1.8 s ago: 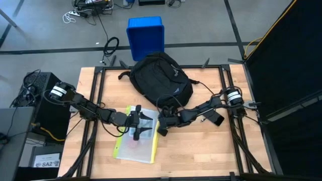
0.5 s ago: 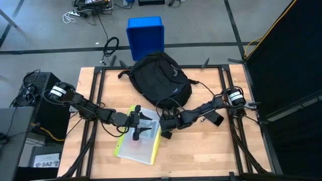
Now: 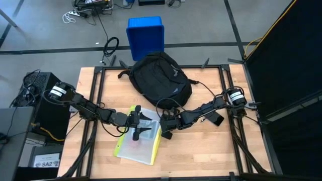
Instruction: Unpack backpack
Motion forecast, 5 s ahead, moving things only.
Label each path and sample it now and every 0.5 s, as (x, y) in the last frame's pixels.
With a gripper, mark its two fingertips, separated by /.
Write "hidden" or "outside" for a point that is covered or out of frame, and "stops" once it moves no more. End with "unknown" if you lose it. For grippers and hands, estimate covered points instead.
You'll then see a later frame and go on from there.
robot's right gripper: (164, 124)/(165, 122) (165, 123)/(166, 120) (169, 122)/(170, 120) (169, 123)/(171, 120) (166, 120)/(168, 116) (169, 121)/(170, 118) (171, 120)/(172, 117) (175, 120)/(177, 117) (169, 119)/(170, 115) (167, 119)/(167, 113) (166, 120)/(167, 117)

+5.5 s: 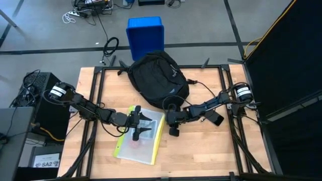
robot's left gripper: (152, 121)/(152, 128) (153, 121)/(152, 128) (159, 129)/(158, 137) (169, 131)/(168, 138) (168, 128)/(168, 135) (170, 130)/(169, 133) stops
robot's right gripper: (170, 127)/(170, 125) (173, 132)/(173, 132) (168, 132)/(168, 132) (168, 134)/(168, 134) (167, 137)/(167, 137) (166, 135)/(166, 135) (167, 136)/(167, 136) (169, 138)/(168, 136) (172, 140)/(169, 134) (176, 136)/(174, 128) (172, 131)/(169, 122)

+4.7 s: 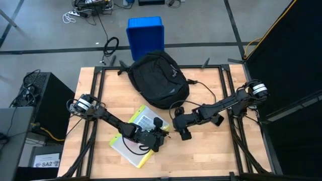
robot's left gripper: (169, 132)/(169, 132) (169, 133)/(169, 133) (169, 134)/(169, 134) (169, 134)/(169, 134) (169, 134)/(169, 134) (169, 134)/(169, 134) (169, 134)/(169, 134) (165, 133)/(165, 133) (166, 138)/(166, 138) (169, 137)/(169, 140) (168, 128)/(169, 135)
robot's right gripper: (175, 131)/(173, 122) (170, 132)/(167, 123) (164, 131)/(163, 125) (167, 129)/(166, 129) (168, 128)/(168, 127) (170, 129)/(169, 127) (172, 126)/(172, 126) (173, 125)/(173, 125) (173, 125)/(173, 125) (170, 122)/(170, 122) (169, 121)/(169, 121)

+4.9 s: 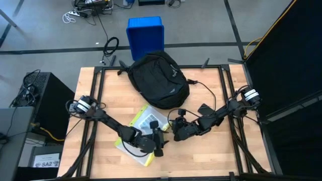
robot's left gripper: (169, 132)/(170, 139) (168, 124)/(170, 130) (168, 121)/(170, 127) (168, 123)/(169, 124) (173, 130)/(173, 130) (170, 131)/(170, 131) (169, 134)/(169, 134) (170, 134)/(170, 134) (171, 135)/(171, 135) (170, 133)/(170, 136) (173, 140)/(173, 146)
robot's right gripper: (169, 121)/(169, 121) (169, 122)/(169, 122) (167, 123)/(167, 123) (167, 123)/(167, 123) (170, 120)/(170, 120) (170, 120)/(170, 120) (171, 123)/(171, 121) (177, 129)/(176, 124) (175, 133)/(174, 129) (174, 131)/(174, 126) (175, 128)/(175, 123)

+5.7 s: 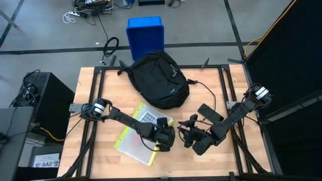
robot's left gripper: (170, 130)/(170, 137) (167, 128)/(168, 136) (167, 135)/(167, 143) (158, 129)/(159, 137) stops
robot's right gripper: (178, 127)/(179, 123) (178, 128)/(179, 124) (170, 133)/(170, 129) (168, 130)/(167, 126) (167, 128)/(167, 125) (166, 130)/(166, 127) (166, 128)/(166, 128) (166, 129)/(166, 129) (166, 127)/(166, 124) (171, 126)/(171, 123) (173, 121)/(174, 118)

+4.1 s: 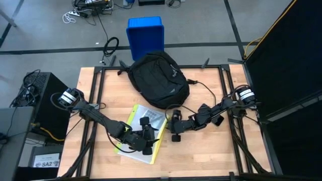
robot's left gripper: (159, 131)/(160, 138) (159, 131)/(159, 138) (159, 131)/(159, 138) (159, 132)/(160, 139) (160, 132)/(160, 139) (160, 132)/(160, 139) (160, 132)/(161, 139) (167, 131)/(167, 138) (168, 128)/(168, 135) stops
robot's right gripper: (166, 127)/(166, 124) (171, 126)/(172, 123) (173, 121)/(174, 118) (175, 121)/(178, 115) (173, 122)/(175, 116) (174, 121)/(175, 121) (174, 125)/(174, 125) (173, 127)/(173, 127) (173, 126)/(174, 125) (172, 126)/(173, 121) (172, 121)/(173, 115)

